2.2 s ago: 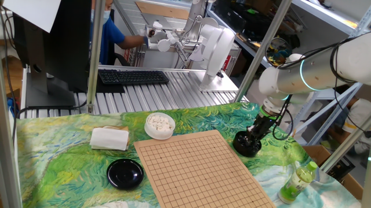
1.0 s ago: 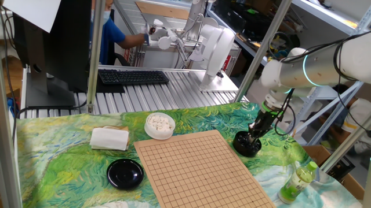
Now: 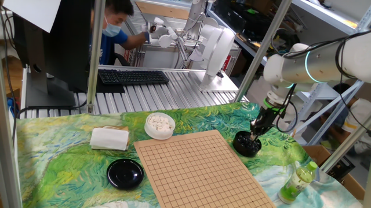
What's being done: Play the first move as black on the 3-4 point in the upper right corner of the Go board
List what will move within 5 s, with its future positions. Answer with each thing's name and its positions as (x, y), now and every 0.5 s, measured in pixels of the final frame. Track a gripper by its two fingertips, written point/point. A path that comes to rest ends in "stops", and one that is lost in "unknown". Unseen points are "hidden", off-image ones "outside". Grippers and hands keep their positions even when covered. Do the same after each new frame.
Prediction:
robot gripper: (250, 139)/(253, 141) (247, 141)/(250, 144) (244, 144)/(248, 146) (245, 143)/(248, 146) stops

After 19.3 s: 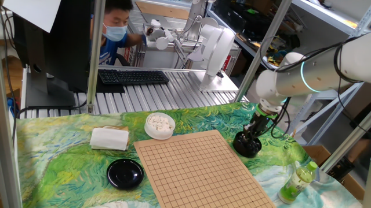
robot gripper: (241, 142)/(244, 144) (241, 142)/(244, 145) (241, 143)/(244, 146) (241, 144)/(244, 146) (242, 144)/(244, 146) (243, 143)/(246, 146) (244, 145)/(247, 147) (246, 145)/(249, 148) stops

